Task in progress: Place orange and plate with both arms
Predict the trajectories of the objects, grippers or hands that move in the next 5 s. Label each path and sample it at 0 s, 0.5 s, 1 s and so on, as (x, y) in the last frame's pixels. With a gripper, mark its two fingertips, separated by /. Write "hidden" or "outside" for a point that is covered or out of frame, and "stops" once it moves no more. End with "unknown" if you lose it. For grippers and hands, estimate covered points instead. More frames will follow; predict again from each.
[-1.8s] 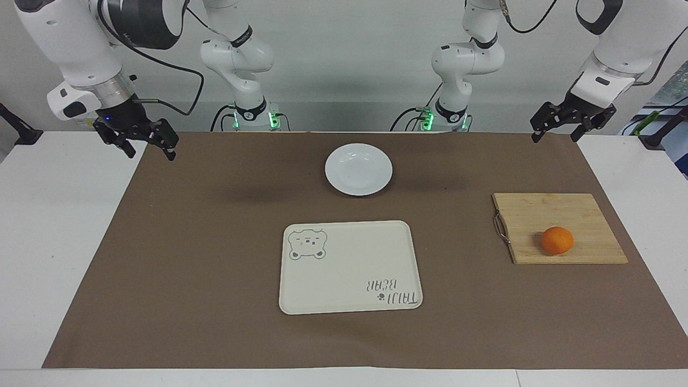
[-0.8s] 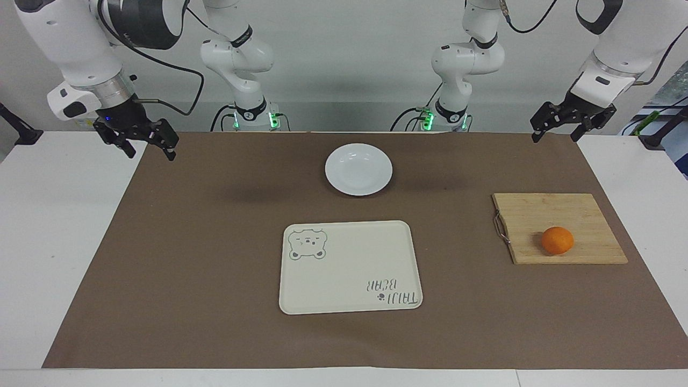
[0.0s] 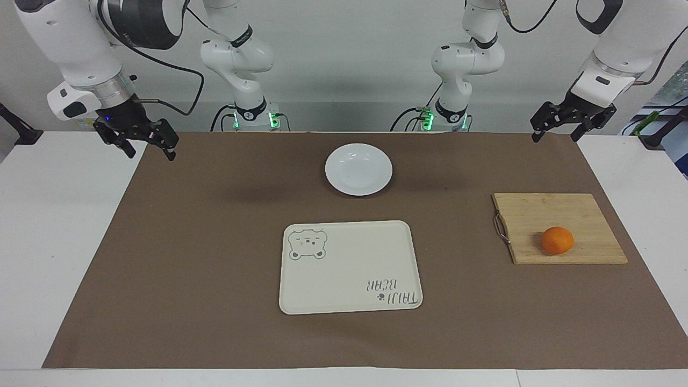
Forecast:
robot's left gripper: (538, 139)/(574, 138) (538, 139)/(574, 138) (538, 139)/(574, 138) (538, 139)/(574, 138) (538, 139)/(574, 138) (538, 139)/(574, 138) (537, 139)/(574, 138) (542, 142)/(579, 140) (550, 149)/(587, 147) (552, 184)/(588, 184) (554, 224)/(588, 223)

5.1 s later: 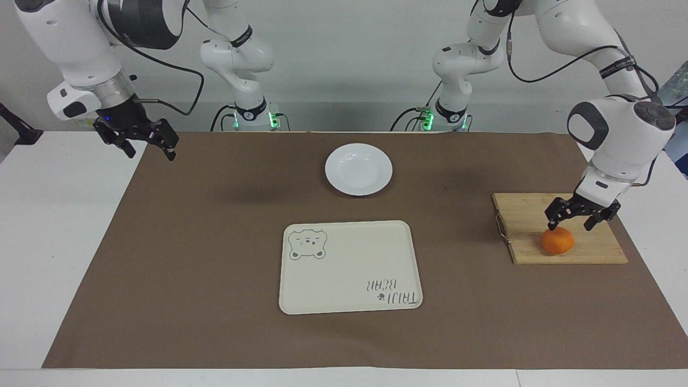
orange: (557, 241) (557, 241) (557, 241) (559, 240) (560, 239) (560, 241) (561, 239) (569, 223) (558, 199) (490, 192) (424, 173)
robot's left gripper: (554, 229)/(588, 228) (556, 244)/(589, 243) (554, 246)/(583, 241) (552, 246)/(579, 240) (549, 247)/(575, 239) (549, 247)/(571, 240) (547, 245)/(569, 240) (556, 228)/(581, 222) (546, 201)/(574, 198) (475, 196)/(502, 194) (411, 170)/(437, 171)

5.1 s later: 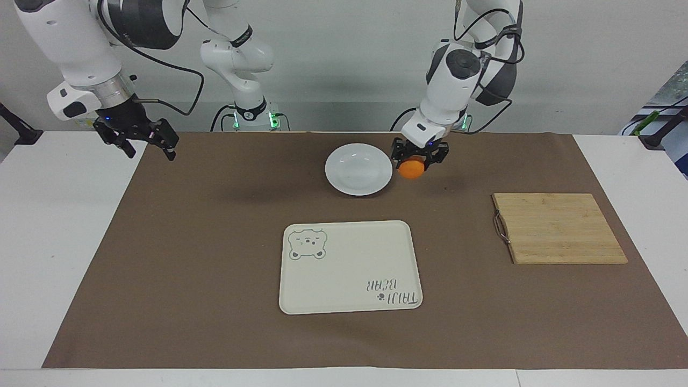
orange: (412, 169) (369, 162) (359, 163) (348, 161) stops
robot's left gripper: (401, 168)/(426, 170) (357, 164)/(379, 166) (347, 165)/(368, 167) (342, 166)/(368, 169) (390, 190)/(421, 192) (468, 184)/(504, 188) (528, 152)/(569, 156) (547, 142)/(587, 145) stops
robot's right gripper: (134, 154)/(171, 157) (134, 154)/(171, 157) (134, 154)/(171, 157) (134, 154)/(171, 157) (134, 154)/(171, 157) (144, 150)/(180, 152) (221, 155)/(255, 155) (273, 171)/(299, 169) (299, 167)/(320, 160) (315, 168)/(330, 159) (320, 171)/(334, 160)

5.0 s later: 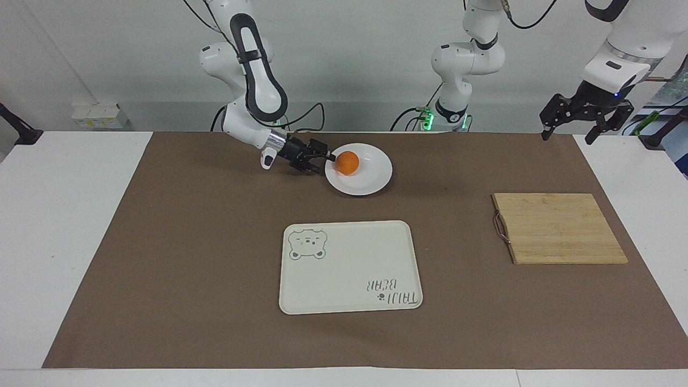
orange: (346, 162) (347, 162) (352, 163) (364, 167) (382, 170) (377, 166) (366, 193) (363, 233) (359, 253) (360, 259) (365, 258)
white plate: (359, 169) (359, 169) (361, 169) (363, 170) (368, 172) (366, 176) (349, 199) (347, 226) (346, 243) (345, 252) (346, 256)
robot's right gripper: (321, 171)/(335, 160) (326, 171)/(338, 161) (332, 169)/(333, 168) (334, 170)/(335, 170) (338, 171)/(339, 171) (335, 176)/(335, 175) (317, 196)/(318, 196) (312, 220)/(313, 219) (308, 239)/(309, 239) (310, 247)/(310, 247) (313, 248)/(313, 248)

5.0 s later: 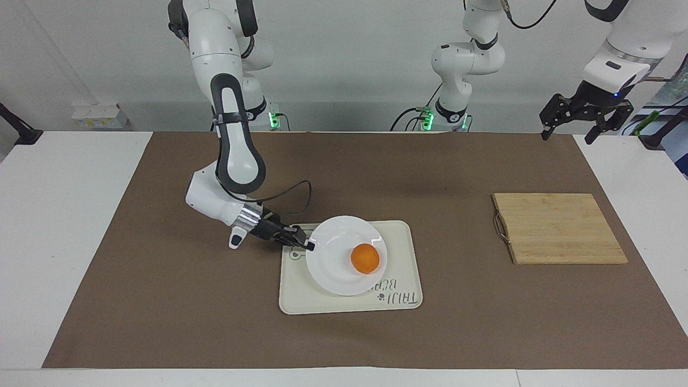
orange: (364, 258) (365, 259) (357, 245) stops
robot's right gripper: (312, 248)/(313, 248) (312, 250)/(315, 249) (290, 257)/(308, 251) (263, 258)/(288, 255) (234, 235)/(265, 235) (205, 190)/(239, 191) (188, 144)/(225, 147) (178, 113)/(215, 115) (165, 107)/(201, 112) (152, 111)/(188, 117) (150, 114)/(188, 119)

